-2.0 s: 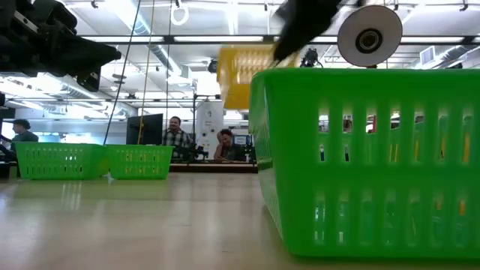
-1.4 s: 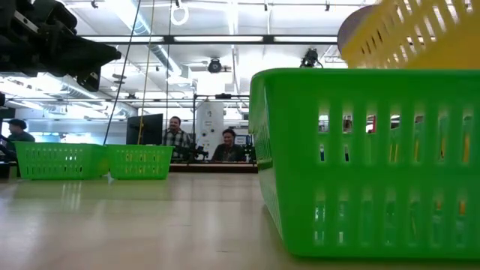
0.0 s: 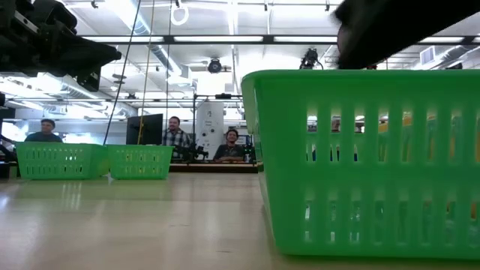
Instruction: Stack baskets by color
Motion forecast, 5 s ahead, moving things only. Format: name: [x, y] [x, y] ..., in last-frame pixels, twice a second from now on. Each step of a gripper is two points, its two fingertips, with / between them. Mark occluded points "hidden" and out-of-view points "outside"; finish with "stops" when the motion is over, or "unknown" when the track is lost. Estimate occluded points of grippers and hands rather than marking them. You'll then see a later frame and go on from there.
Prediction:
green slotted basket: [367, 161] [367, 161] [367, 161] [367, 161] [367, 161] [367, 161] [367, 161] [367, 161] [367, 161] [364, 159] [331, 151]
yellow slotted basket: hidden hidden hidden hidden hidden hidden hidden [212, 96] [315, 32] [431, 43] [436, 54]
robot's left gripper: [117, 52]/[115, 49] [115, 2]/outside [160, 65]/[160, 64] [158, 111]/[162, 111] [160, 141]/[174, 140] [165, 156]/[172, 156] [173, 146]/[174, 146] [214, 67]/[214, 66] outside outside outside
robot's right gripper: [354, 75]/[346, 77] [235, 65]/[235, 65] [255, 40]/[255, 42] [289, 50]/[289, 50] [329, 57]/[329, 57] outside outside outside outside outside outside

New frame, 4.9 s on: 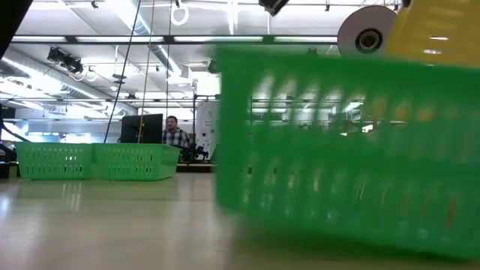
green slotted basket: [348, 149] [271, 158] [233, 159] [233, 159] [233, 159] [233, 159] [233, 159] [233, 159] [233, 159] [253, 160] [343, 163]
yellow slotted basket: [429, 150] [427, 150] [424, 149] [424, 149] [424, 149] [424, 149] [427, 150] [431, 151] [440, 151] [446, 150] hidden
yellow slotted basket: [433, 49] [439, 82] [424, 126] [424, 126] [424, 133] [424, 133] [427, 138] [431, 143] [439, 142] [445, 141] hidden
yellow slotted basket: [431, 167] [428, 167] [424, 167] [424, 167] [424, 167] [424, 167] [428, 165] [433, 163] [441, 162] [448, 161] hidden
robot's left gripper: outside outside outside [382, 39]/[388, 35] [420, 37]/[422, 35] [324, 74]/[325, 73] [204, 71]/[205, 71] [180, 56]/[181, 56] [67, 108]/[68, 109] [129, 173]/[130, 173] [233, 137]/[234, 137]
robot's right gripper: outside outside outside outside outside outside outside outside [471, 162]/[471, 162] outside outside

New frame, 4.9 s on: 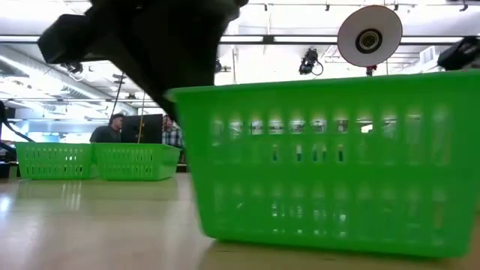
green slotted basket: [333, 163] [383, 165] [383, 165] [383, 165] [383, 165] [383, 165] [383, 165] [383, 165] [375, 165] [369, 165] [386, 165]
green slotted basket: [136, 162] [136, 162] [136, 162] [138, 159] [143, 150] [149, 142] [300, 50] [352, 48] [363, 73] [367, 103] [385, 139]
robot's left gripper: [212, 145]/[213, 145] [307, 107]/[308, 107] [316, 41]/[317, 40] [176, 98]/[177, 99] [134, 159]/[126, 165] [157, 145]/[156, 145] outside outside [410, 15]/[416, 10] [376, 37]/[411, 6] [236, 97]/[245, 92]

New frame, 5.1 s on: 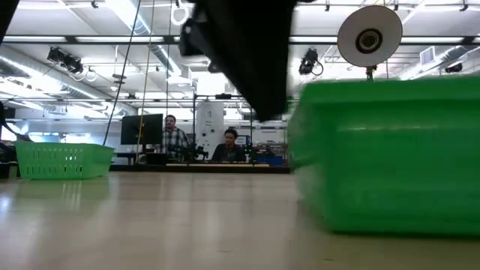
green slotted basket: [63, 160] [63, 160] [63, 158] [60, 146] [74, 160] [74, 160] [133, 112] [216, 86] [317, 73] [396, 76] [389, 138]
robot's left gripper: [274, 116]/[285, 112] [193, 97]/[193, 97] [104, 124]/[107, 130] [62, 156]/[59, 164] [67, 134]/[60, 139] [54, 153]/[33, 158] [92, 138]/[92, 138] outside outside outside outside

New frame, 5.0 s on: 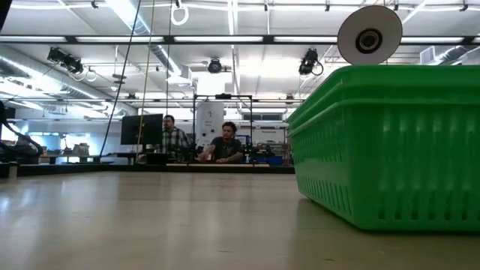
robot's left gripper: outside [217, 56]/[223, 54] [162, 87]/[162, 87] [177, 60]/[177, 60] [148, 46]/[148, 46] [126, 57]/[126, 57] [125, 64]/[125, 64] [126, 65]/[125, 65] [126, 66]/[125, 65] [126, 65]/[125, 64] [108, 52]/[106, 51]
robot's right gripper: outside outside outside [465, 0]/[465, 1] [442, 23]/[441, 23] [440, 17]/[440, 17] [422, 36]/[422, 36] [380, 62]/[380, 62] [373, 69]/[373, 69] stops

